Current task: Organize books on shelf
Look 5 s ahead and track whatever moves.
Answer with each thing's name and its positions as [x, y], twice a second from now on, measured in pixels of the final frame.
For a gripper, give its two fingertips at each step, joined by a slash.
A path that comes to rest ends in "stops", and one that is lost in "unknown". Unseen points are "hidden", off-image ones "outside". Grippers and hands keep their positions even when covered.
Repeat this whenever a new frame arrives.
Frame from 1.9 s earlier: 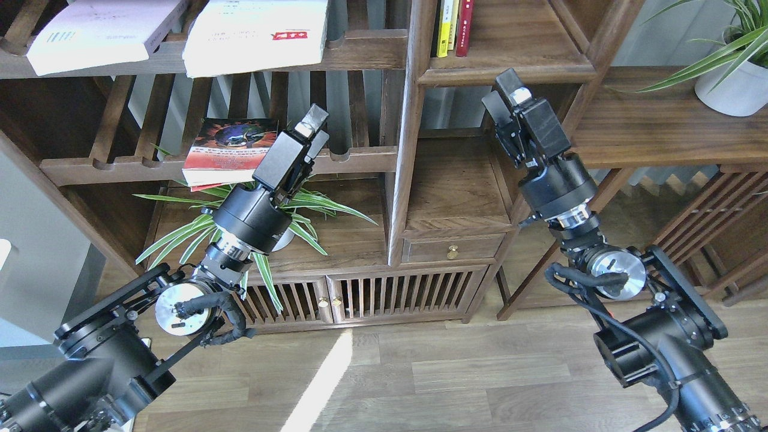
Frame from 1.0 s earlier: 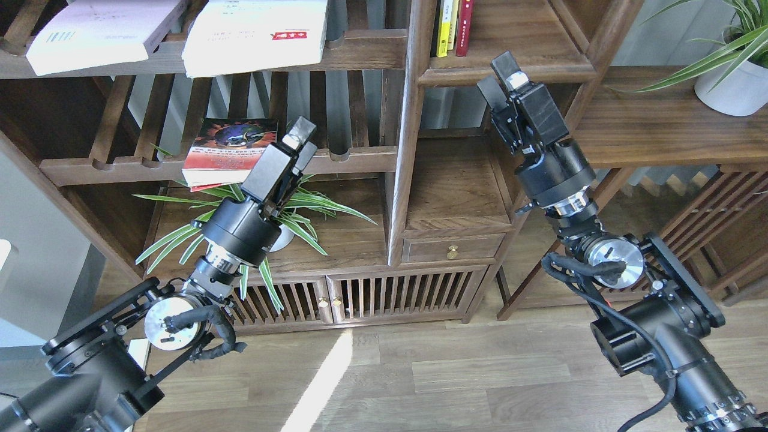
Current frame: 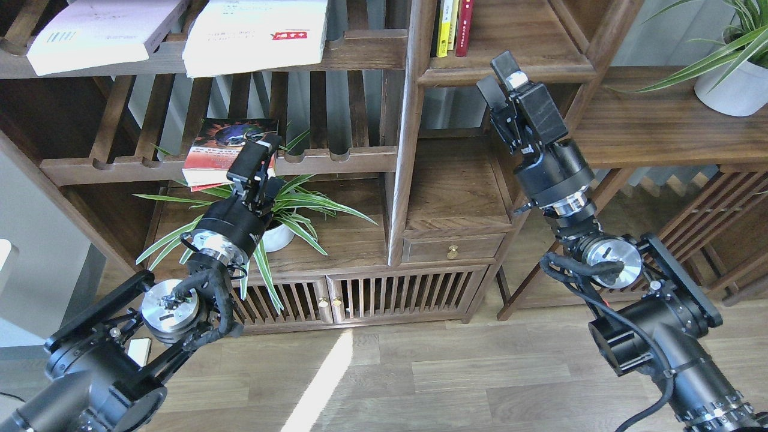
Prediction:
robot's left gripper: [257, 149]/[310, 168] [235, 173]/[286, 182] [222, 184]/[272, 189] [223, 175]/[272, 180] [214, 163]/[264, 168] [210, 162]/[259, 167] [215, 164]/[257, 168] [219, 161]/[259, 166] [224, 156]/[255, 160] [231, 156]/[247, 158] [238, 143]/[240, 143]
robot's right gripper: [519, 51]/[457, 88] [504, 48]/[443, 85] stops

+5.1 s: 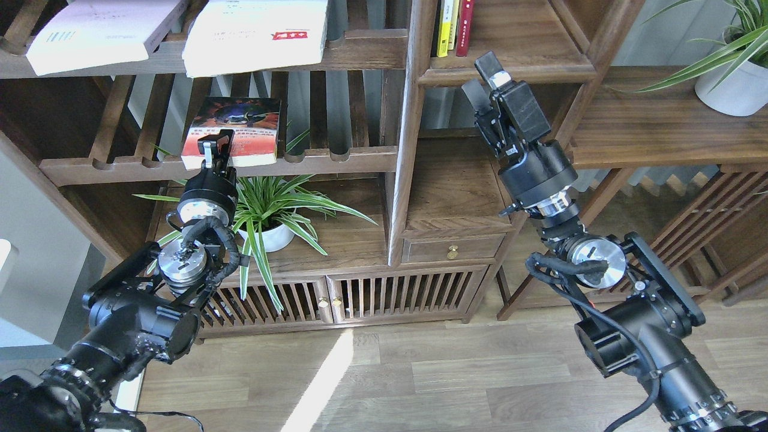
red book with globe cover: [233, 133] [247, 124] [258, 151] [282, 151] [308, 169] [322, 191] [335, 213] [344, 236] [348, 244] stops
robot's left gripper: [237, 135]/[239, 135] [251, 130]/[253, 131] [260, 160]/[262, 160] [285, 154]/[287, 155] [311, 183]/[313, 184] [329, 202]/[331, 203] [330, 224]/[331, 225] [341, 247]/[342, 248] [344, 255]/[346, 257] stops
robot's right gripper: [502, 55]/[442, 91] [500, 96]/[444, 127] [464, 149]/[415, 184] [424, 190]/[381, 230] [398, 230]/[360, 273] [383, 245]/[347, 291] [390, 243]/[355, 287] [390, 229]/[354, 272] [386, 228]/[351, 270] [374, 226]/[348, 254] [358, 231]/[344, 246]

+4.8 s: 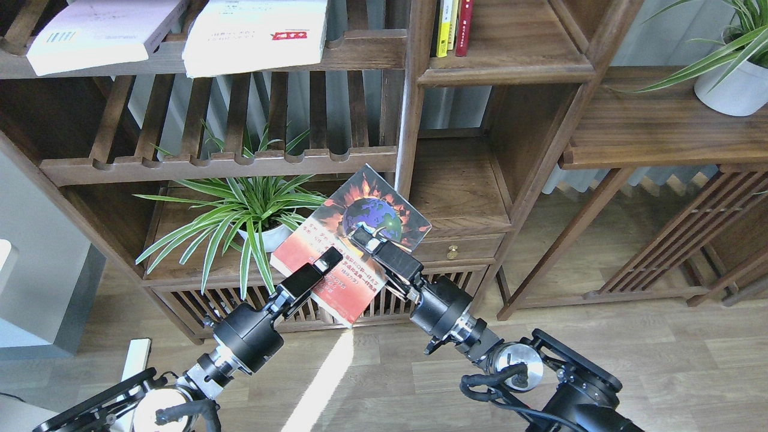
red book with globe cover: [350, 245] [353, 240] [355, 239] [359, 238] [433, 221] [506, 158] [549, 82] [559, 21] [545, 3] [538, 2] [534, 4]
robot's left gripper: [347, 258]/[349, 260] [346, 257]/[351, 262] [326, 240]/[359, 275] [313, 232]/[355, 276] [257, 256]/[301, 292] [213, 264]/[255, 295] [207, 264]/[248, 294] [204, 267]/[246, 297] [204, 270]/[246, 299] stops
robot's right gripper: [365, 228]/[342, 252] [355, 234]/[349, 240] [356, 236]/[353, 238] [361, 235]/[358, 238] [435, 216]/[433, 218] [507, 166]/[505, 168] [562, 62]/[561, 64] outside outside outside outside

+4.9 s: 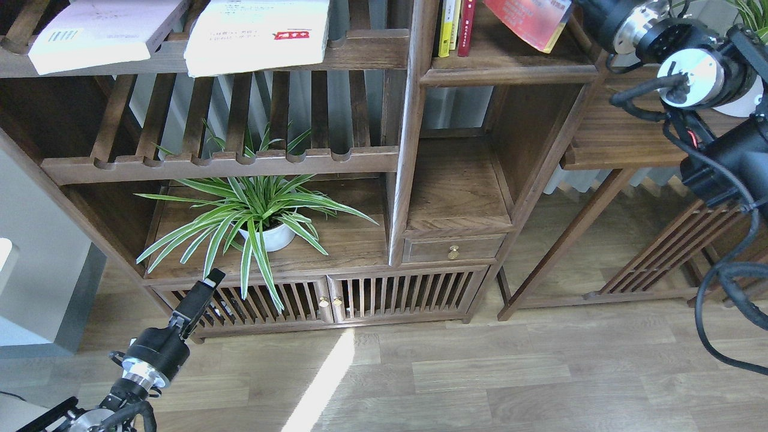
red book with globe cover: [535, 4] [531, 4] [520, 4] [498, 6] [490, 7] [487, 7] [476, 14] [477, 14] [485, 16] [492, 18] [501, 16]
robot's left gripper: [200, 273]/[242, 301] [200, 273]/[242, 301] [200, 273]/[242, 301] [199, 274]/[242, 303] [199, 280]/[242, 308] [198, 280]/[241, 308] [196, 279]/[239, 307] [196, 279]/[239, 307] [196, 279]/[239, 307] [199, 275]/[242, 303] [200, 235]/[247, 261]

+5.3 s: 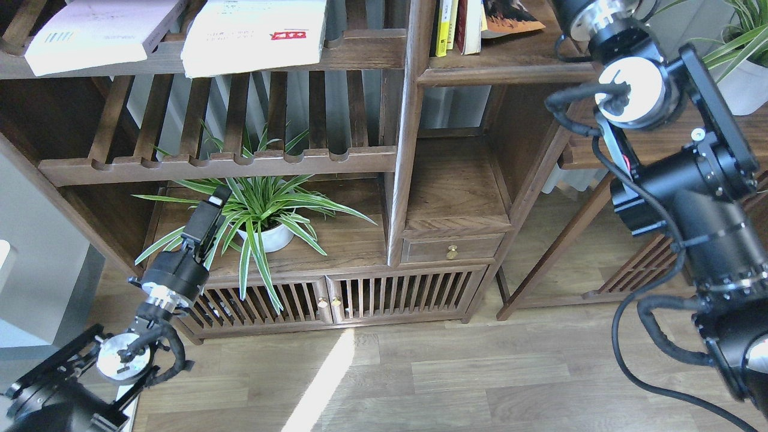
robot's left gripper: [208, 179]/[258, 205] [231, 95]/[289, 119] [265, 75]/[324, 100] [266, 51]/[326, 76] [258, 16]/[324, 41] [239, 37]/[303, 62] [217, 34]/[282, 52] [223, 23]/[288, 42] [217, 29]/[280, 47] [223, 32]/[284, 48] [223, 31]/[281, 46]
robot's right gripper: outside outside/[509, 45] [573, 30]/[510, 75] stops

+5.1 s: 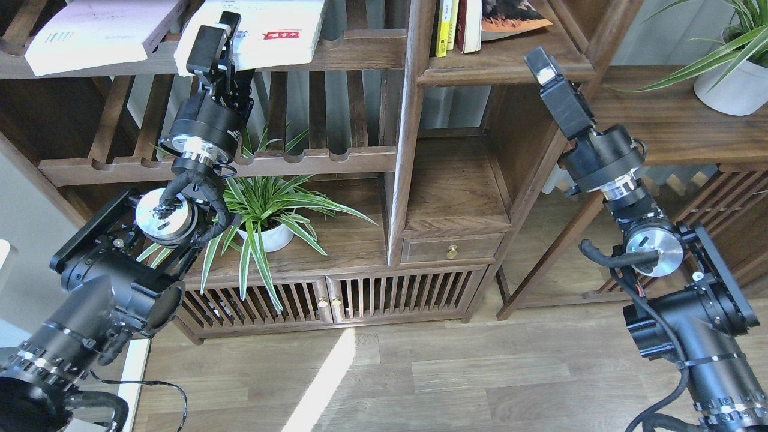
white book with red logo: [253, 23] [253, 23] [253, 23] [250, 20] [245, 14] [242, 9] [247, 20] [252, 34] [259, 43] [284, 61] [296, 77]
robot's left gripper: [226, 30]/[282, 45] [224, 22]/[276, 35] [233, 22]/[273, 32] [237, 16]/[263, 22] [238, 11]/[249, 14] outside [240, 27]/[242, 28] [243, 40]/[246, 41] [252, 48]/[255, 50] [283, 67]/[286, 69] [290, 84]/[293, 86]
robot's right gripper: [575, 30]/[513, 73] [573, 31]/[511, 74] [571, 32]/[510, 75] [569, 33]/[508, 75] [568, 33]/[507, 76] [548, 45]/[491, 85] [525, 52]/[470, 91] [496, 65]/[444, 104] [479, 75]/[429, 115] [471, 76]/[420, 115] [465, 66]/[413, 105]

